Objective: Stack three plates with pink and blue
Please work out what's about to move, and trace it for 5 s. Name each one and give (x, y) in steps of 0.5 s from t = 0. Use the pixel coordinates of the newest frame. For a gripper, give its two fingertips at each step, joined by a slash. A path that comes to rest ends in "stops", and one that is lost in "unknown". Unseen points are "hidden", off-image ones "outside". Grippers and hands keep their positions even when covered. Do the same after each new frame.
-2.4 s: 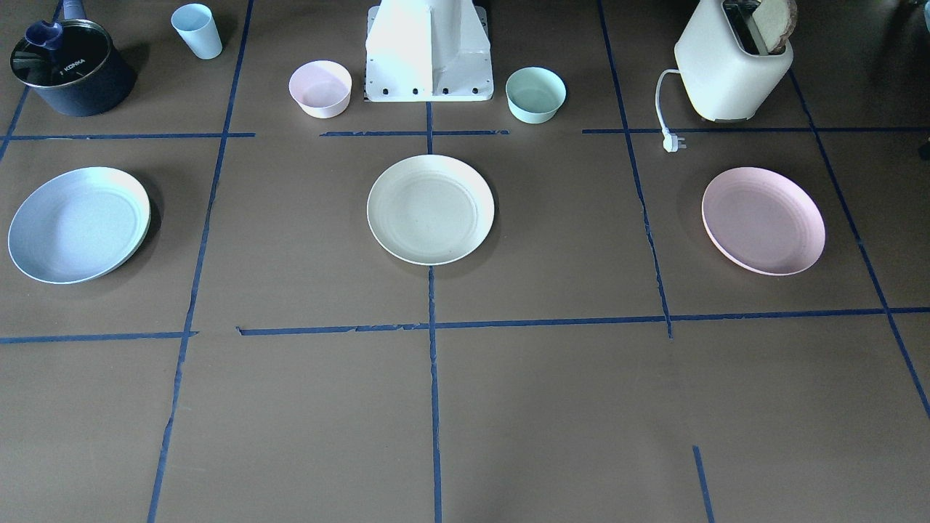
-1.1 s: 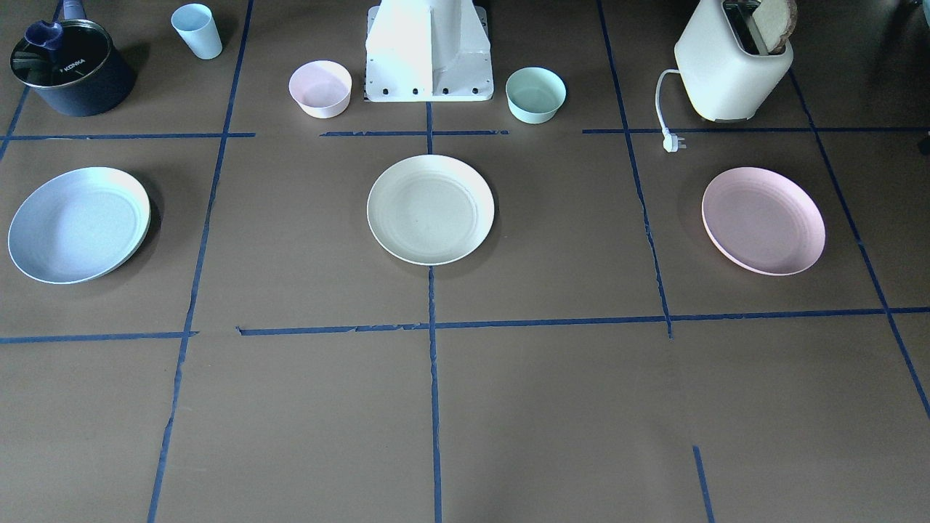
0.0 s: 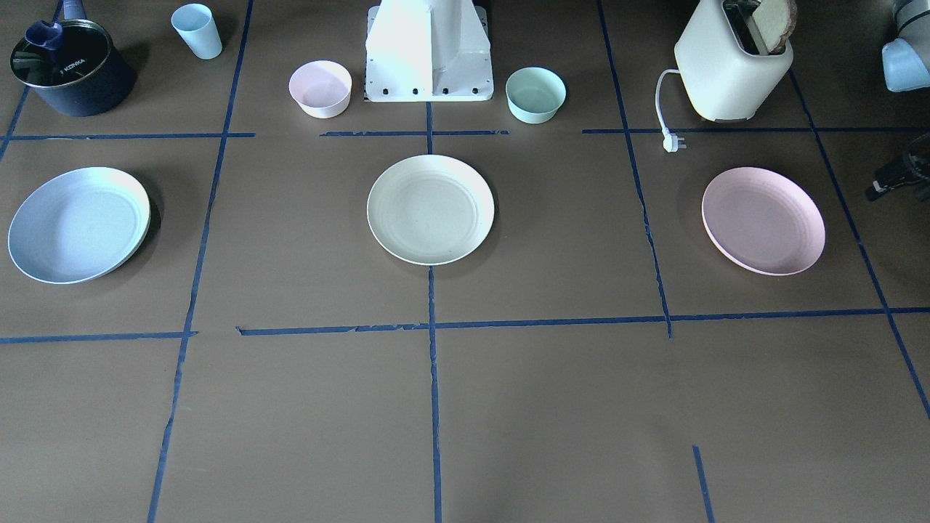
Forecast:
pink plate: (763, 221) (763, 221) (750, 230) (727, 245) (705, 260) (611, 239) (517, 217) (435, 200) (431, 204) stops
robot's left gripper: (888, 211)/(845, 211) (851, 223)/(809, 223) (838, 228)/(803, 229) (819, 233)/(811, 233) (755, 252)/(753, 252) (566, 222)/(564, 222) (504, 203)/(501, 202) (494, 193)/(492, 193) (511, 189)/(475, 182) (541, 189)/(501, 181) (543, 189)/(503, 181)
robot's right gripper: outside outside outside outside outside outside outside outside outside (23, 227)/outside (35, 238)/outside

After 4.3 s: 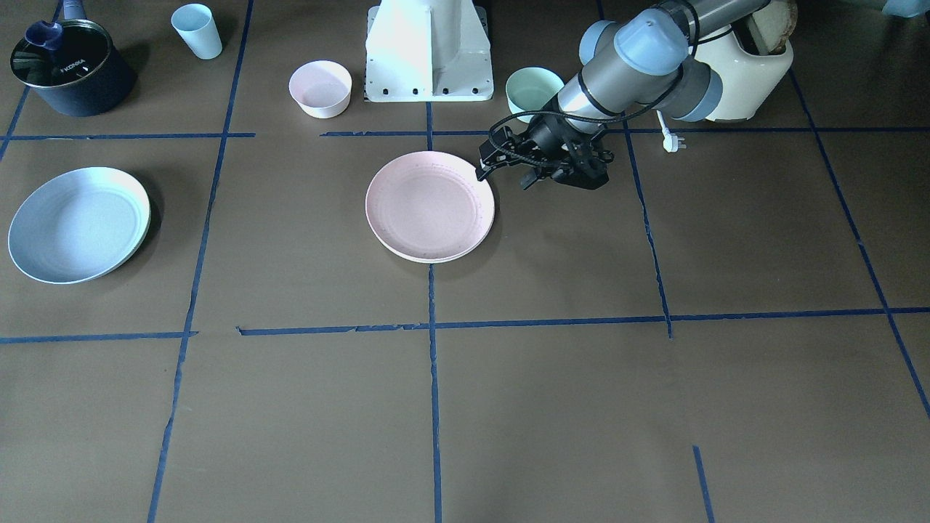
light blue plate: (78, 225) (78, 225) (88, 227) (99, 229) (220, 219) (351, 206) (427, 192) (429, 198) stops
robot's left gripper: (533, 188)/(492, 179) (543, 189)/(503, 181) (544, 189)/(504, 182) (543, 189)/(503, 181) (542, 186)/(502, 178) (541, 185)/(501, 177) (541, 185)/(501, 176) (541, 185)/(501, 176) (547, 187)/(507, 178) (664, 220)/(623, 212) (850, 242)/(800, 232)
robot's right gripper: outside (38, 235)/outside (31, 241)/(0, 249) (44, 243)/(41, 244) (162, 236)/(160, 237) (317, 205)/(315, 206) (379, 185)/(377, 185) (373, 187)/(371, 187) (373, 192)/(354, 193) (251, 218)/(203, 219) (43, 244)/outside

